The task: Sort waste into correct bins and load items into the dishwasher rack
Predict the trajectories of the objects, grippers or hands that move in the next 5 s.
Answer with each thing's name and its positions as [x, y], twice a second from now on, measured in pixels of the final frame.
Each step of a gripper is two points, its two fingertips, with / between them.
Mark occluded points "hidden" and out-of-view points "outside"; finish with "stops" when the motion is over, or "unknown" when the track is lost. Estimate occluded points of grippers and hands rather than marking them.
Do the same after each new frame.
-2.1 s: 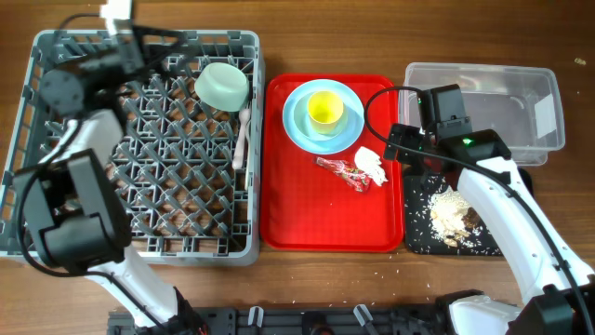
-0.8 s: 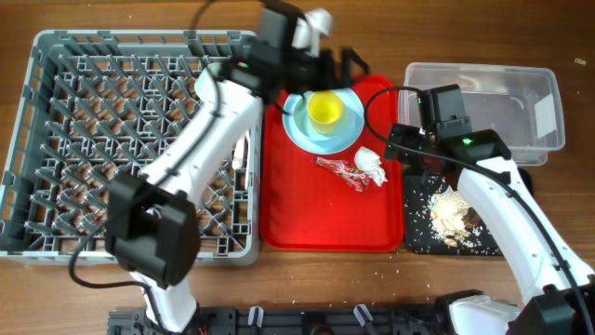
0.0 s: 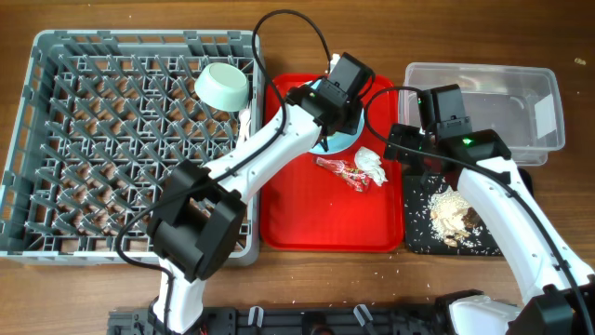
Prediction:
yellow cup: [324, 112] hidden [276, 90] [258, 130] [246, 153] [237, 164] [229, 175] stops
robot's left gripper: [335, 108]/[347, 111] [337, 109]/[338, 109] [280, 84]/[281, 84] [255, 133]/[255, 133] [242, 143]/[244, 141] [214, 161]/[231, 143] [174, 153]/[209, 138] [245, 170]/[245, 170] [216, 169]/[216, 169] [240, 182]/[240, 182] [217, 161]/[217, 161]

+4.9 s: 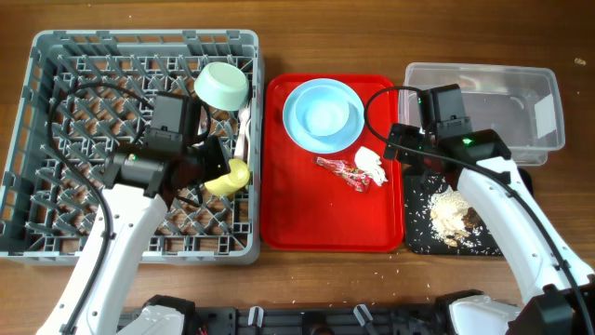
light blue bowl: [323, 113] [323, 113] [323, 113] [323, 113] [323, 113] [323, 113] hidden [224, 121] [232, 123] [229, 129] [226, 134]
robot's left gripper: [215, 161]/[215, 161] [231, 167]/[231, 167] [223, 177]/[223, 177] [254, 143]/[258, 142] [330, 86]/[346, 87] [347, 109]/[358, 113] [343, 114]/[343, 114] [238, 109]/[238, 109] [228, 107]/[228, 107] [186, 136]/[191, 109] [223, 108]/[241, 104]

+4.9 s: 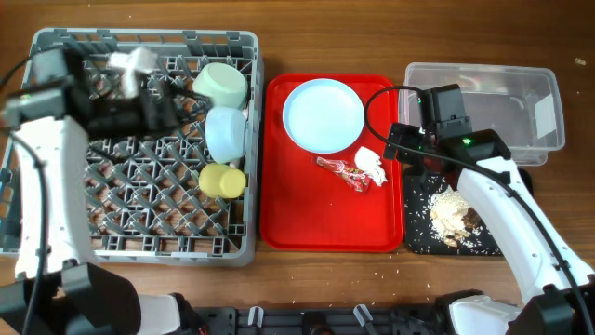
light blue bowl: [226, 134] [226, 134] hidden [219, 134] [219, 135] [216, 138] [214, 139] [214, 140] hidden hidden hidden
robot's left gripper: [194, 114]/[213, 103] [269, 131]/[269, 131] [228, 129]/[228, 129] [206, 116]/[206, 116] [215, 131]/[215, 130] [214, 126]/[214, 126] [183, 120]/[183, 120] [214, 124]/[214, 124] [237, 139]/[237, 139] [226, 179]/[226, 179] [203, 156]/[203, 156]

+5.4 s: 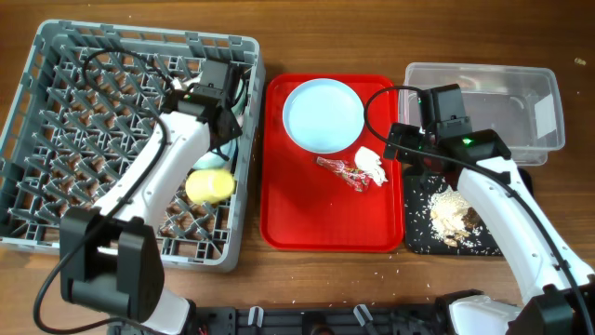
robot's left gripper: [210, 135]/[210, 135] [226, 119]/[238, 115] [243, 143]/[252, 143] [237, 134]/[246, 133] [242, 138]/[246, 138] [247, 133]/[250, 133] [248, 133]/[257, 132] [290, 122]/[303, 121] [285, 125]/[298, 123] [279, 99]/[292, 97] [276, 117]/[286, 116]

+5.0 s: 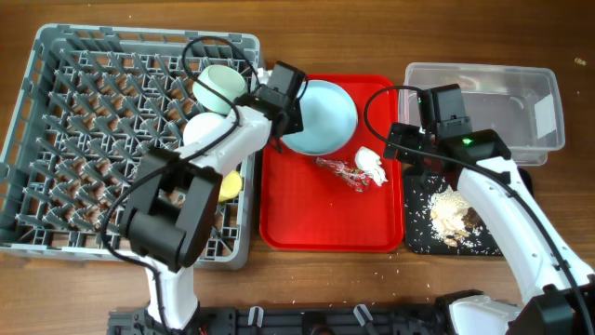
light blue plate: [317, 118] [312, 118] [322, 132] [308, 110] [287, 77] [265, 44] [142, 74] [171, 78] [184, 77] stops
robot's left gripper: [278, 119]/[286, 118] [315, 139]/[322, 139] [344, 151]/[353, 153] [283, 132]/[292, 132] [288, 134]/[289, 134] [201, 36]/[201, 36] [129, 55]/[129, 55] [166, 68]/[167, 69] [154, 76]/[179, 85] [151, 81]/[160, 83] [132, 78]/[164, 83]

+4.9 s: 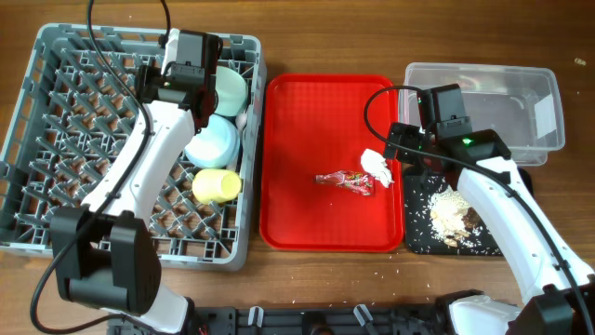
crumpled white napkin: [377, 167] [377, 167] [377, 167] [377, 167] hidden hidden hidden hidden [487, 137] [483, 126] [479, 115]
red candy wrapper: [345, 181] [345, 181] [345, 181] [345, 181] [345, 181] [345, 181] [345, 181] [340, 185] [335, 187] [334, 190] [332, 192]
robot's left gripper: [138, 83]/[165, 89] [163, 73]/[204, 71] [273, 152]/[291, 154] [249, 147]/[262, 146] [244, 146]/[250, 146] [252, 142]/[257, 142] [252, 143]/[257, 142] [236, 130]/[259, 127] [108, 199]/[141, 164] [109, 208]/[146, 167] [109, 208]/[146, 167]
robot's right gripper: [394, 141]/[440, 150] [394, 141]/[440, 151] [394, 141]/[440, 150] [390, 139]/[435, 148] [389, 139]/[434, 148] [352, 176]/[379, 176] [357, 170]/[382, 167] [397, 117]/[397, 117] [458, 106]/[502, 127] [326, 188]/[356, 184] [340, 190]/[341, 190]

